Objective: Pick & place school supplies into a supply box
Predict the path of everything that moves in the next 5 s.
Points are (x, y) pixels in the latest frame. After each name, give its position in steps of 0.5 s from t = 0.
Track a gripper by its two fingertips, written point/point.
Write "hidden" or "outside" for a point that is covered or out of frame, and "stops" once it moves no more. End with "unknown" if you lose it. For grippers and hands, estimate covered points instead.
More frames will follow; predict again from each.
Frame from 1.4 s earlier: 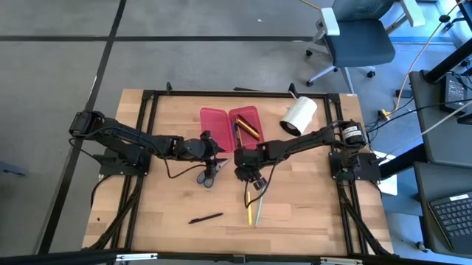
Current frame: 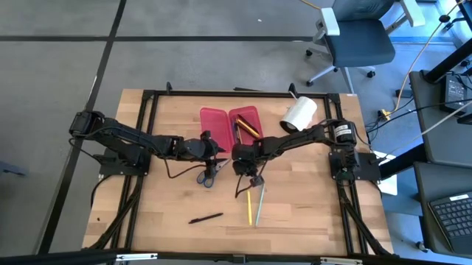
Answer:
robot's left gripper: (226, 152)/(227, 159) (226, 152)/(227, 159) (226, 152)/(227, 159) (226, 155)/(226, 162) (226, 155)/(226, 162) (225, 155)/(226, 162) (226, 155)/(227, 162) (223, 169)/(223, 177) (207, 174)/(209, 179) stops
robot's right gripper: (245, 174)/(244, 172) (244, 167)/(244, 165) (235, 130)/(236, 128) (237, 125)/(238, 123) (237, 127)/(238, 126) (237, 127)/(239, 126) (238, 124)/(241, 120) (255, 133)/(258, 128) (270, 150)/(272, 144) (272, 157)/(274, 151) (272, 157)/(274, 151)

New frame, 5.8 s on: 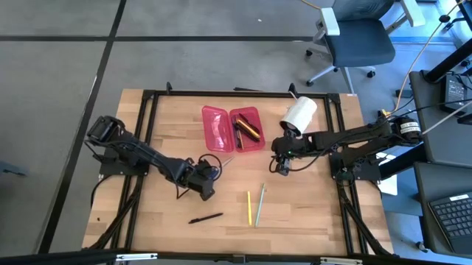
blue-handled scissors: (213, 173) (212, 173) (207, 174) (224, 163) (238, 151) (244, 135) (249, 135) (250, 134) (252, 135) stops
robot's left gripper: (205, 176)/(209, 183) (204, 177)/(207, 182) (203, 186)/(204, 188) (223, 180)/(223, 183) (226, 147)/(228, 150) (235, 136)/(237, 138) (239, 134)/(241, 136) (239, 133)/(241, 136) (242, 135)/(244, 137) stops
robot's right gripper: (272, 157)/(274, 151) (272, 157)/(273, 151) (272, 157)/(273, 151) (265, 153)/(266, 147) (272, 145)/(274, 138) (265, 155)/(265, 148) (253, 140)/(256, 134) (251, 142)/(254, 131) (251, 141)/(253, 131) (249, 139)/(251, 133) (248, 136)/(249, 134)

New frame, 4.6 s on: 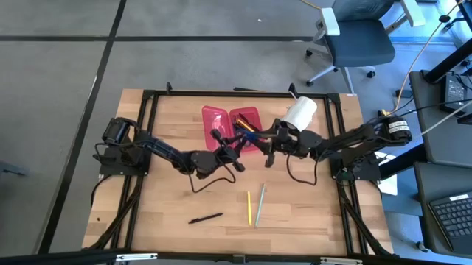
blue-handled scissors: (254, 136) (254, 133) (253, 131) (249, 127) (253, 125) (255, 125) (251, 131) (250, 129) (250, 129) (248, 131) (248, 132)
robot's left gripper: (244, 135)/(246, 138) (244, 133)/(246, 137) (241, 133)/(246, 140) (237, 144)/(242, 152) (232, 163)/(234, 172) (226, 181)/(225, 191) (222, 181)/(221, 190) stops
robot's right gripper: (249, 139)/(250, 133) (248, 136)/(249, 134) (249, 132)/(250, 130) (249, 128)/(250, 126) (255, 133)/(256, 131) (255, 127)/(255, 126) (249, 135)/(250, 134) (249, 133)/(250, 131) (250, 132)/(251, 129) (250, 133)/(252, 129) (250, 128)/(253, 123)

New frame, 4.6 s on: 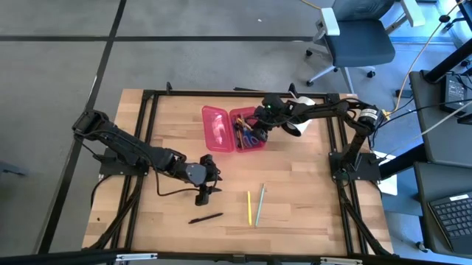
light teal pen: (260, 205) (260, 205) (260, 205) (260, 205) (260, 205) (255, 202) (251, 199) (254, 199) hidden (249, 131) (247, 132)
yellow pen: (249, 208) (249, 208) (249, 208) (249, 208) (249, 208) (245, 206) (236, 197) stops
robot's right gripper: (250, 133)/(252, 128) (250, 130)/(252, 124) (262, 165)/(259, 158) (266, 184)/(261, 178) (267, 189)/(261, 183) (267, 188)/(264, 186) (268, 187)/(267, 186) (271, 188)/(270, 187) (272, 172)/(272, 171) (266, 147)/(266, 146) (260, 143)/(261, 142)

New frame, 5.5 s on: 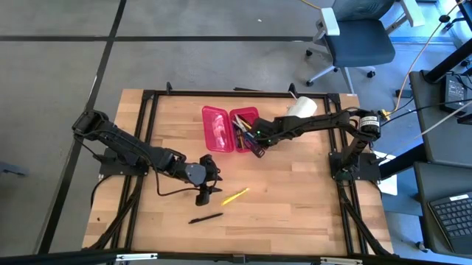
yellow pen: (235, 197) (235, 197) (235, 197) (235, 197) (237, 194) (243, 183) (249, 172) (251, 148) (251, 121) (251, 124) (251, 127)
robot's right gripper: (260, 143)/(261, 141) (256, 139)/(258, 134) (239, 184)/(237, 177) (234, 201)/(231, 195) (233, 203)/(229, 197) (233, 199)/(231, 197) (240, 185)/(239, 182) (247, 144)/(248, 141) (245, 119)/(247, 117) (248, 123)/(250, 121) (246, 125)/(248, 123)

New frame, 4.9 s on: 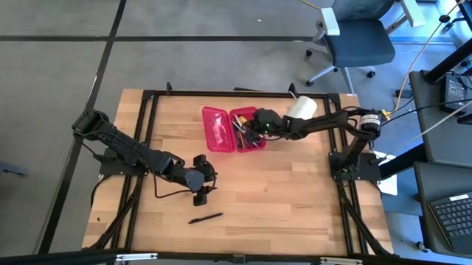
black pen: (206, 218) (206, 218) (206, 218) (206, 218) (206, 218) (206, 218) (206, 217) (211, 207) (219, 186) (224, 172) (225, 164)
robot's left gripper: (216, 179)/(217, 188) (216, 179)/(217, 188) (216, 183)/(216, 192) (219, 193)/(219, 202) (209, 213)/(211, 222) (205, 212)/(207, 220) (206, 212)/(206, 214) (209, 207)/(209, 207) (221, 186)/(221, 186) (231, 170)/(231, 171) (235, 162)/(234, 162)
robot's right gripper: (246, 124)/(248, 122) (245, 127)/(247, 126) (244, 128)/(248, 124) (243, 130)/(248, 124) (243, 132)/(248, 126) (242, 132)/(247, 126) (241, 131)/(246, 125) (238, 136)/(241, 128) (251, 146)/(250, 136) (250, 160)/(249, 149) (248, 161)/(246, 150)

